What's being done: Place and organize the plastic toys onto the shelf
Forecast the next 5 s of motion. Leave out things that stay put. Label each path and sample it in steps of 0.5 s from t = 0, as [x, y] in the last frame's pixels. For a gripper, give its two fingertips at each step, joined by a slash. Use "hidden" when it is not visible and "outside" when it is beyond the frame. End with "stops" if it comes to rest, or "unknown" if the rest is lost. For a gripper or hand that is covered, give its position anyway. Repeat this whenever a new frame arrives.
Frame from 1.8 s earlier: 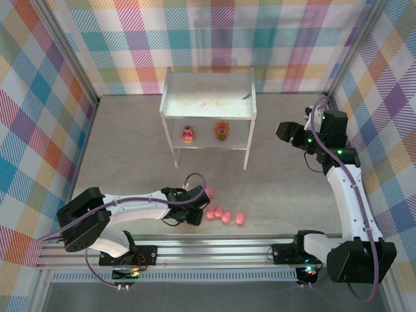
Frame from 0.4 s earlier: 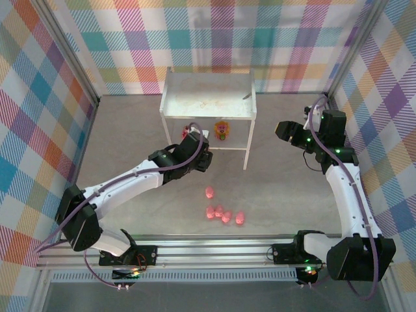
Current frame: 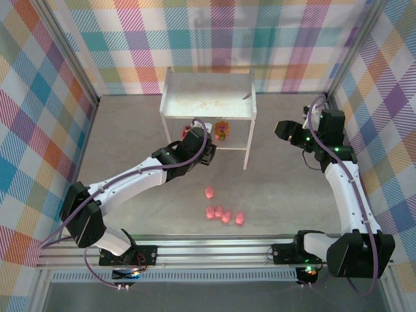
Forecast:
robot's left gripper: [199, 143]/[210, 146] [201, 139]/[212, 142] [201, 140]/[212, 143] [201, 138]/[212, 141] [200, 137]/[212, 141] [199, 137]/[212, 141] [198, 136]/[212, 141] [197, 136]/[213, 141] [197, 135]/[214, 140] [197, 136]/[213, 140] [201, 136]/[216, 141]

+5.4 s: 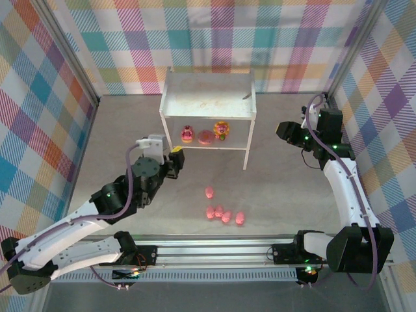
robot's left gripper: [164, 145]/[179, 147] [139, 160]/[154, 157] [137, 159]/[152, 155] [133, 158]/[147, 151] [141, 153]/[154, 147] [143, 152]/[156, 146] stops
robot's right gripper: [277, 128]/[283, 130] [265, 125]/[267, 127] [255, 118]/[257, 119] [243, 122]/[244, 122] [236, 123]/[237, 124] [230, 124]/[231, 125] [228, 127]/[229, 128] [226, 130]/[227, 130] stops

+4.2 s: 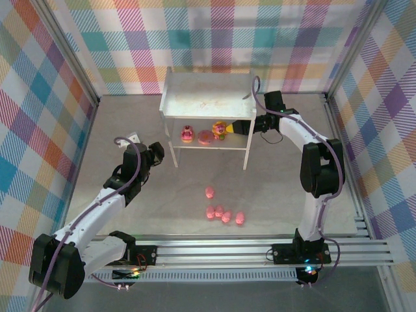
yellow sunflower bear toy: [219, 131] [221, 130] [224, 130] [226, 130] [227, 133] stops
robot's left gripper: [143, 151]/[156, 145] [144, 151]/[157, 145] [144, 150]/[157, 144] [144, 150]/[157, 144] [145, 150]/[158, 144] [145, 150]/[158, 144] [145, 150]/[158, 144] [144, 149]/[158, 143] [157, 155]/[171, 152] [166, 185]/[180, 185] [158, 184]/[173, 183]
robot's right gripper: [227, 130]/[227, 130] [227, 131]/[227, 131] [229, 132]/[229, 132] [234, 131]/[234, 131] [236, 133]/[236, 133] [236, 134]/[237, 134] [237, 134]/[238, 133] [251, 126]/[253, 125] [270, 133]/[276, 135] [259, 185]/[267, 184] [237, 213]/[247, 212]

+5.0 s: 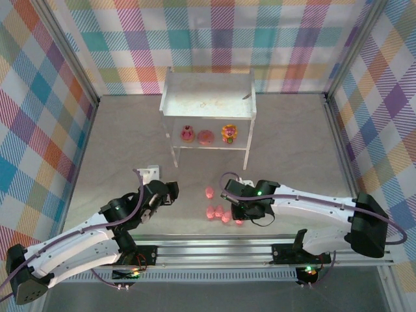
pink toy pig: [240, 218] hidden hidden hidden hidden hidden [242, 105] hidden hidden hidden hidden
robot's left gripper: [158, 184]/[173, 183] [156, 184]/[172, 184] [153, 184]/[169, 183] [151, 183]/[168, 182] [150, 184]/[167, 183] [151, 171]/[169, 172] [145, 157]/[164, 157] stops
robot's right gripper: [237, 213]/[247, 212] [236, 220]/[246, 220] [235, 220]/[245, 220] [236, 219]/[244, 220] [240, 219]/[242, 219] [229, 158]/[231, 158] [244, 106]/[248, 105] [244, 103]/[247, 102] [242, 108]/[245, 107] [238, 109]/[244, 107] [236, 108]/[245, 106]

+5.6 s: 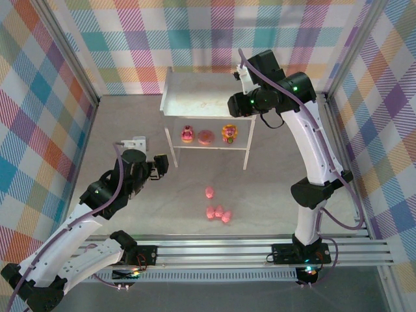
pink toy pig: [209, 192] [209, 192] [209, 192] [209, 192] [209, 192] hidden hidden hidden hidden [188, 119] hidden
robot's left gripper: [144, 157]/[162, 156] [143, 156]/[162, 156] [147, 158]/[164, 157] [169, 193]/[184, 197] [191, 195]/[206, 198] [204, 194]/[217, 196] [206, 192]/[216, 194] [210, 192]/[212, 193] [210, 167]/[213, 168] [183, 115]/[188, 116] [181, 104]/[185, 105]
robot's right gripper: [234, 108]/[245, 105] [232, 104]/[244, 101] [245, 96]/[257, 93] [237, 189]/[246, 185] [257, 192]/[270, 190] [259, 168]/[274, 165] [262, 166]/[277, 162] [263, 163]/[279, 159] [260, 160]/[276, 156] [255, 153]/[270, 148] [252, 149]/[267, 145]

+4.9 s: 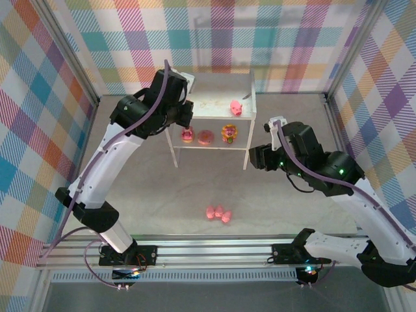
robot's left gripper: [182, 106]/[186, 107] [182, 103]/[186, 104] [177, 106]/[183, 108] [176, 105]/[186, 109] [174, 103]/[189, 109] [168, 103]/[184, 110] [188, 196]/[199, 203] [200, 213]/[211, 216] [207, 213]/[217, 216] [207, 213]/[214, 216] [207, 213]/[212, 215]
robot's right gripper: [253, 150]/[268, 145] [250, 147]/[265, 143] [248, 147]/[262, 143] [247, 145]/[262, 141] [247, 144]/[262, 140] [255, 138]/[270, 136] [276, 143]/[291, 144] stops

